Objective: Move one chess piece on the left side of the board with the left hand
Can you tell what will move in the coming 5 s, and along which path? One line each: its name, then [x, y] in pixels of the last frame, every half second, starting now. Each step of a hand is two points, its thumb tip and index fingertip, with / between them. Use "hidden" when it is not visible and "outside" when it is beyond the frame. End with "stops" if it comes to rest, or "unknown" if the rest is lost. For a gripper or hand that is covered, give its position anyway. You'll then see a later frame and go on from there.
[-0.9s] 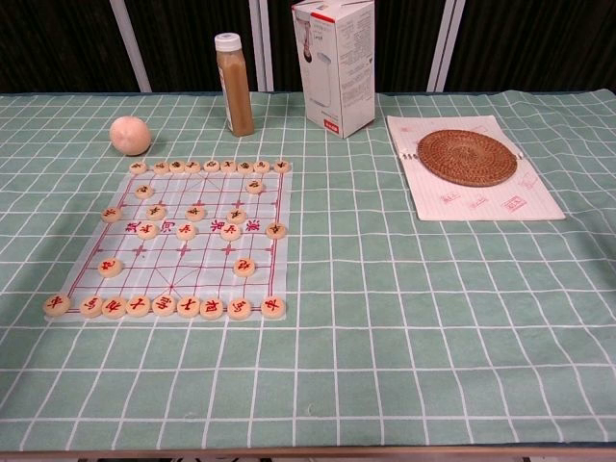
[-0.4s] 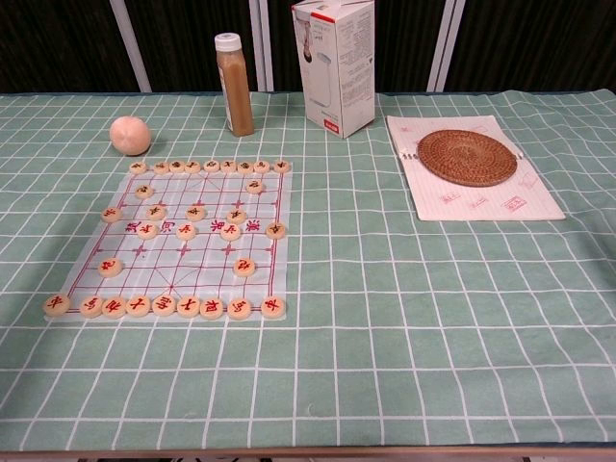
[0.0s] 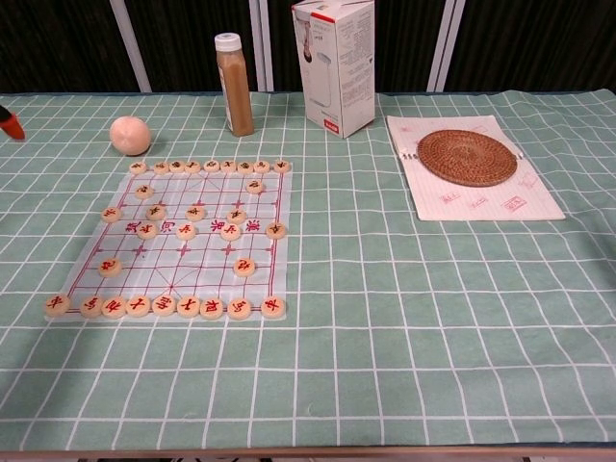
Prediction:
round wooden chess piece with red character: [147, 231] [147, 231] [147, 231] [147, 231] [147, 231] [147, 231] [148, 229] [150, 216] [148, 206] stops
left robot hand with orange fingertips: [0, 193]/[21, 138] [77, 216]/[95, 182] [113, 227]/[128, 202] [129, 234]/[141, 213] [139, 238]/[150, 219] [143, 240]/[153, 223] [143, 237]/[152, 222] [146, 224]/[154, 209] [144, 214]/[152, 198] stops

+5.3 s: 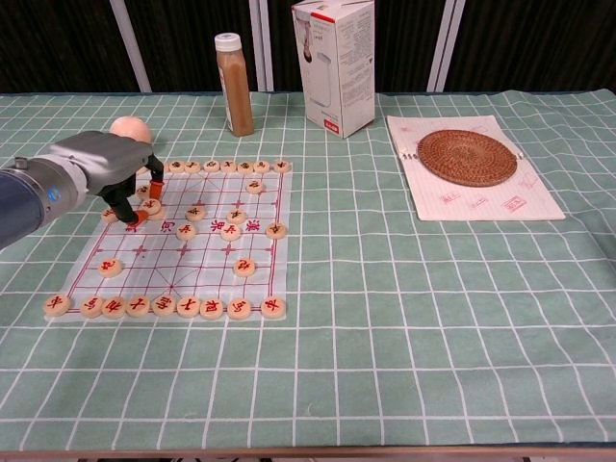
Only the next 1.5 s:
left robot hand with orange fingertips: [147, 214]/[155, 198] [147, 222]/[159, 197] [147, 212]/[165, 167] [47, 161]/[68, 52]

